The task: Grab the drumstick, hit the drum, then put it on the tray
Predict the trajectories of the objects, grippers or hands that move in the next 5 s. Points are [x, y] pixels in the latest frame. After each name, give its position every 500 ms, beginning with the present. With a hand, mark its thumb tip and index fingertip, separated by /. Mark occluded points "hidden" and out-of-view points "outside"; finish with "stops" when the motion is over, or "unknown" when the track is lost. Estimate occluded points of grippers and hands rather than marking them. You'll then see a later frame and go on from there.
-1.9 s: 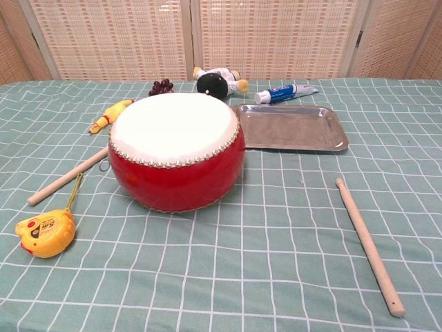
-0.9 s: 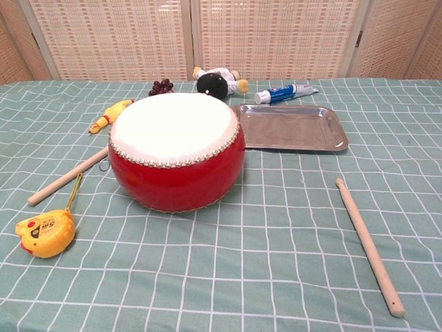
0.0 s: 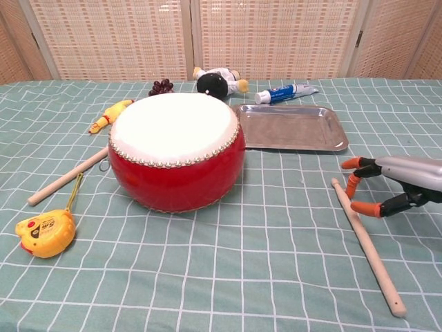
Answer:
wooden drumstick: [367, 245] [348, 242] [339, 241] [340, 236] [346, 220] [353, 210] [352, 210] [351, 208] [345, 192] [340, 156] [340, 130]
robot hand with orange fingertips: [352, 205]/[348, 197] [313, 214]/[304, 192] [307, 237]/[281, 166] [342, 248]/[310, 174] [350, 228]/[323, 160] [338, 212]/[319, 164] [309, 215]/[305, 195] [314, 215]/[310, 199] [316, 197]/[314, 183] [323, 142]/[326, 132] [351, 103]/[349, 113]

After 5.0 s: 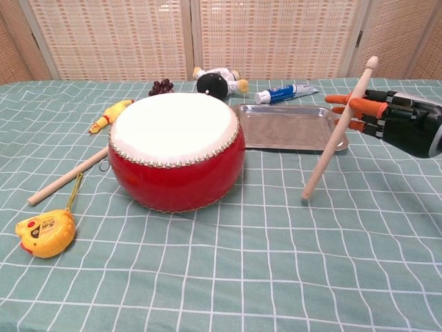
wooden drumstick: [340, 129] [345, 132] [373, 140] [387, 143] [390, 145] [387, 144] [376, 142] [365, 138] [378, 105] [316, 75] [267, 81]
robot hand with orange fingertips: [351, 103]/[349, 113] [353, 105]/[349, 105] [356, 116]/[345, 112] [357, 141]/[343, 136] [353, 158]/[347, 156] [343, 174]/[353, 175] [329, 183]/[363, 184] [321, 187]/[367, 182] [331, 145]/[375, 153] [305, 109]/[342, 106] [276, 92]/[298, 88]

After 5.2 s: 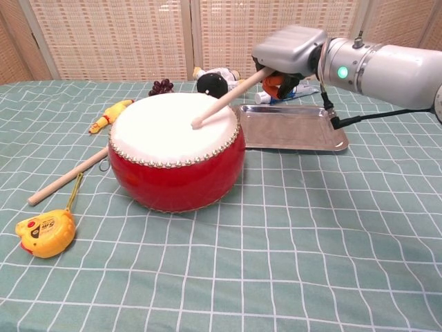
wooden drumstick: [247, 84] [247, 78] [248, 80] [240, 69] [237, 62] [245, 82] [239, 59] [240, 67] [249, 85] [274, 66] [305, 95]
robot hand with orange fingertips: [264, 85]/[280, 81] [265, 82]/[282, 77] [266, 84]/[283, 79] [258, 76]/[277, 71] [256, 71]/[276, 67] [264, 82]/[282, 78] [256, 69]/[277, 65] [258, 74]/[278, 71] [267, 87]/[284, 84] [291, 79]/[309, 74] [318, 110]/[331, 102]

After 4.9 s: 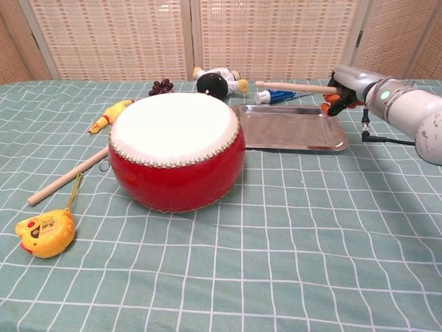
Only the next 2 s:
wooden drumstick: [309, 89] [288, 119] [296, 120] [295, 116] [295, 120]
robot hand with orange fingertips: [322, 106]/[336, 98] [301, 127]/[307, 120] [292, 125]/[288, 107] [328, 101]/[315, 69] [381, 97]/[361, 51]

